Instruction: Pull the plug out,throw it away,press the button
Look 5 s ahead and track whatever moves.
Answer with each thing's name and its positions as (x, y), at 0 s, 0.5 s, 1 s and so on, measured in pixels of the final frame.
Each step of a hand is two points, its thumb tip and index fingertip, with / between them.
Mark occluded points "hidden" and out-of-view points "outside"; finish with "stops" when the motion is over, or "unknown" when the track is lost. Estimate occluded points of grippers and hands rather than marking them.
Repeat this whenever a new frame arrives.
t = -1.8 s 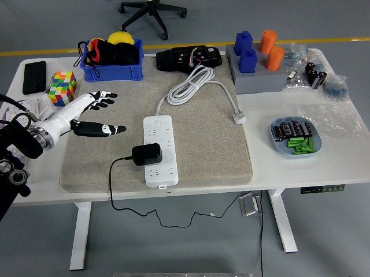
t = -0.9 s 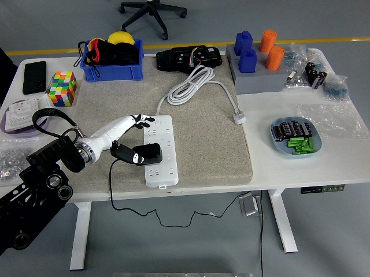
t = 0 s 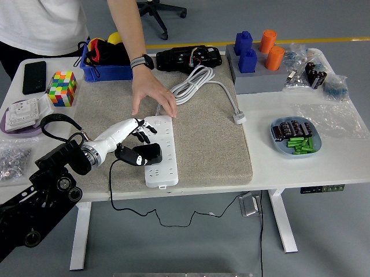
black power adapter plug: (147, 154) (147, 154) (136, 137) (122, 129) (116, 129) (111, 134) (107, 136) (107, 136) (107, 136) hidden hidden
white and black robot hand: (150, 163)/(157, 132) (151, 162)/(154, 140) (141, 145)/(141, 124) (128, 136)/(126, 116) (123, 136)/(121, 113) (122, 136)/(121, 112) (135, 121)/(134, 99) (145, 112)/(151, 104) (150, 115)/(159, 115) (150, 118)/(159, 121) (151, 120)/(159, 122)
human hand with watch: (134, 114)/(172, 116) (140, 124)/(172, 127) (141, 123)/(173, 127) (147, 118)/(174, 124) (152, 115)/(175, 122) stops

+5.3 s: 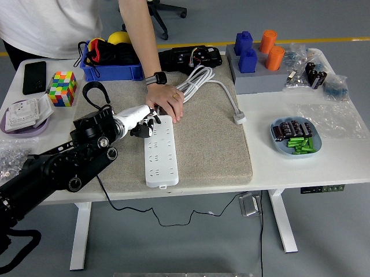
white and black robot hand: (151, 120)/(160, 123) (150, 121)/(160, 124) (135, 92)/(141, 87) (97, 80)/(93, 59) (75, 90)/(59, 62) (68, 95)/(46, 67) (66, 96)/(42, 68) (66, 95)/(42, 67) (62, 94)/(38, 66) stops
human hand with watch: (153, 115)/(175, 122) (153, 115)/(174, 122) (153, 115)/(174, 122) (113, 80)/(131, 86) (54, 27)/(68, 32) outside outside outside outside outside outside

